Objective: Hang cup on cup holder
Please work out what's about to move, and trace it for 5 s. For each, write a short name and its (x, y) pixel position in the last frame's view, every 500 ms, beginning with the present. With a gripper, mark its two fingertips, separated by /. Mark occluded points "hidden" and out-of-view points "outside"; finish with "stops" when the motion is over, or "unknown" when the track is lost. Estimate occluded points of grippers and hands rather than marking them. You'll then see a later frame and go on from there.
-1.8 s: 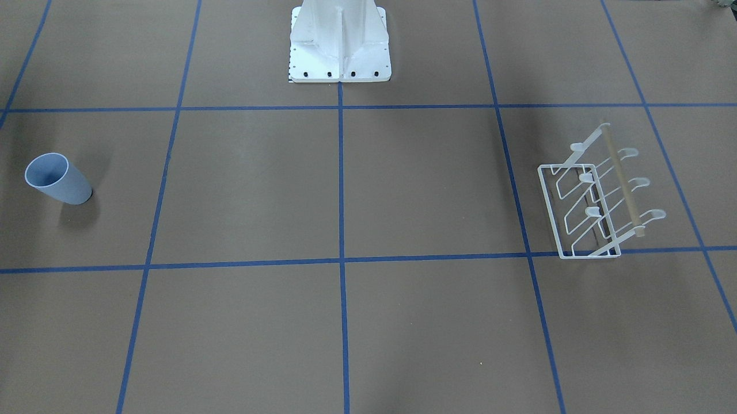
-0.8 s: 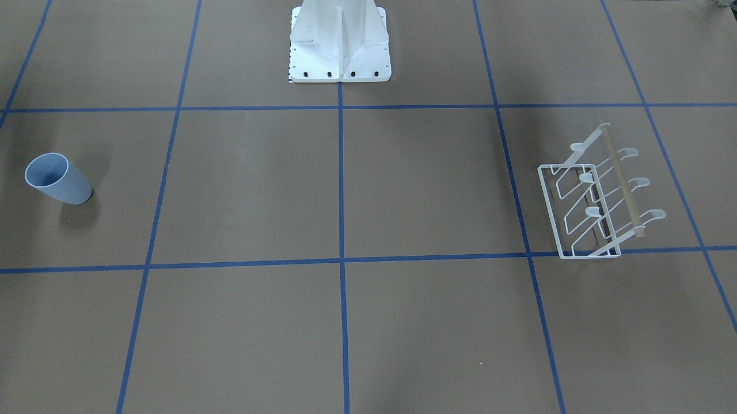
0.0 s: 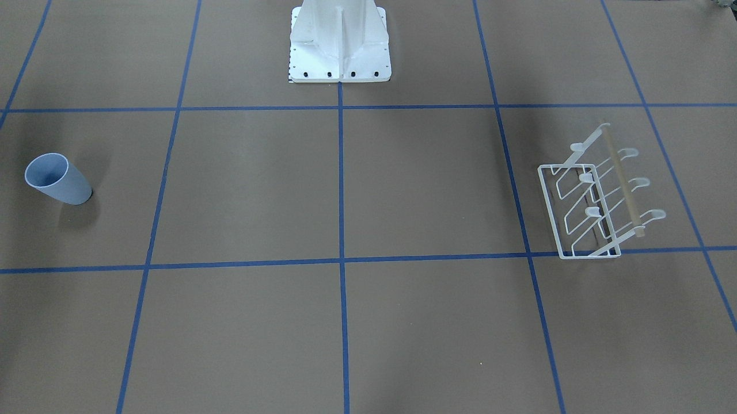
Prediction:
light blue cup: (59, 179) (59, 179) (59, 179) (59, 179) (59, 179) (60, 180) (63, 180) (67, 181) (73, 183) (115, 163) (172, 134)
robot's left gripper: outside outside outside outside outside outside outside outside outside outside/(706, 150) (669, 165)/(639, 152)
robot's right gripper: outside (22, 221)/outside (37, 191)/outside (39, 178)/outside (51, 177)/(9, 195) (54, 178)/(14, 195) (52, 185)/(29, 195) (41, 189)/(39, 190) (57, 195)/(55, 196) (113, 195)/(111, 197) (170, 166)/(169, 167)

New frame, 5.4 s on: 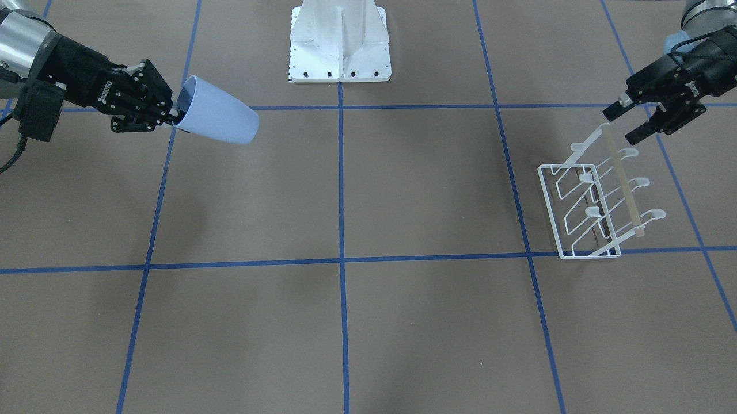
light blue cup: (215, 112) (243, 64) (270, 19) (302, 4) (306, 1) stops
robot's left gripper: (627, 143)/(605, 121) (553, 94)/(550, 52) (462, 50)/outside (390, 15)/outside (365, 13)/outside (352, 6)/outside (340, 1)/outside outside (334, 0)/outside (332, 3)/outside (330, 2)/outside
robot's right gripper: (194, 128)/(193, 130) (209, 78)/(209, 81) (259, 37)/(259, 39) (289, 16)/(289, 19) (294, 7)/(294, 9) (298, 5)/(298, 8) stops

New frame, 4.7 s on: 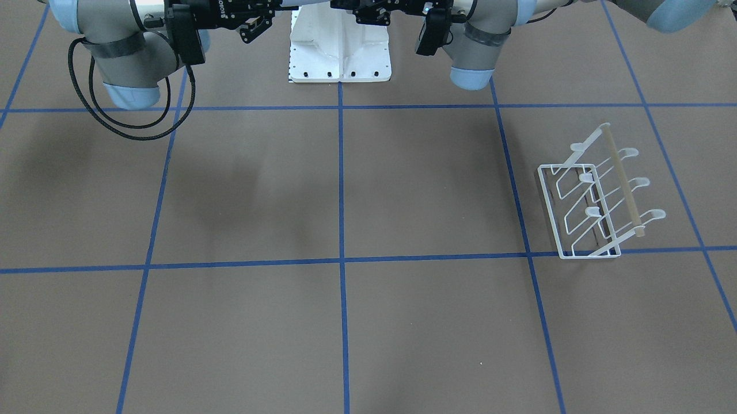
light blue cup: (309, 0) (309, 0) (309, 0) (324, 12) (344, 27) (366, 43) (461, 94) (545, 134) (627, 174) (690, 205) (649, 194)
robot's left gripper: (330, 2)/outside (330, 2)/outside outside outside (341, 18)/outside (393, 56)/(383, 24) (491, 97)/(473, 70) (586, 141)/(561, 117) (654, 167)/(624, 147) outside/(703, 182) (701, 183)/(660, 175)
robot's right gripper: (300, 1)/(300, 4) (300, 1)/(300, 4) outside/(301, 9) outside/(290, 25) (225, 11)/(229, 67) (90, 124)/(75, 168) outside outside outside outside outside

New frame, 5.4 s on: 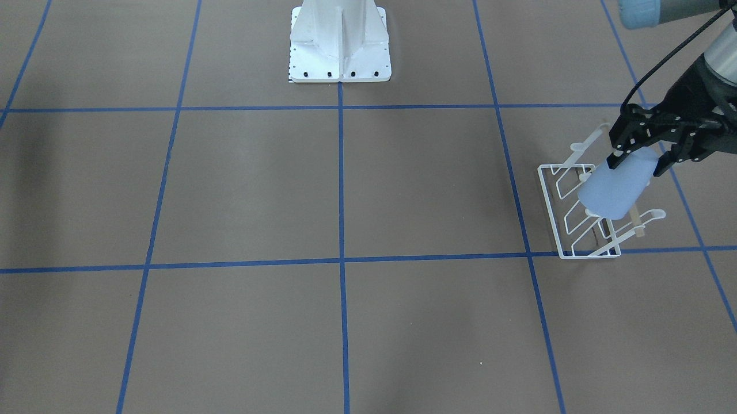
light blue cup: (617, 185) (616, 187) (614, 188) (612, 191) (611, 195) (610, 199) (603, 203) (596, 208) (589, 213) (582, 219) (579, 221)
robot's left gripper: (652, 174)/(613, 167) (635, 174)/(596, 168) (641, 179)/(603, 173) (640, 181)/(601, 175) (644, 187)/(605, 182) (640, 188)/(601, 183) (632, 192)/(594, 187) (625, 197)/(588, 192) (618, 201)/(581, 195) (646, 197)/(592, 190) (714, 183)/(654, 177)

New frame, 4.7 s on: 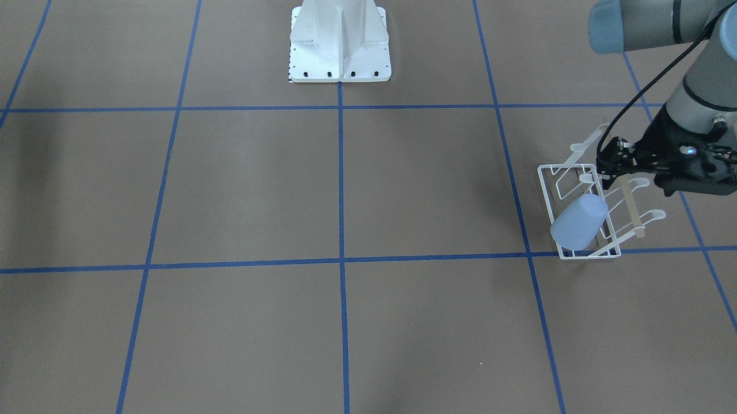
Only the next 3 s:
robot's left gripper: (662, 193)/(606, 186) outside/(697, 167) outside outside outside stops

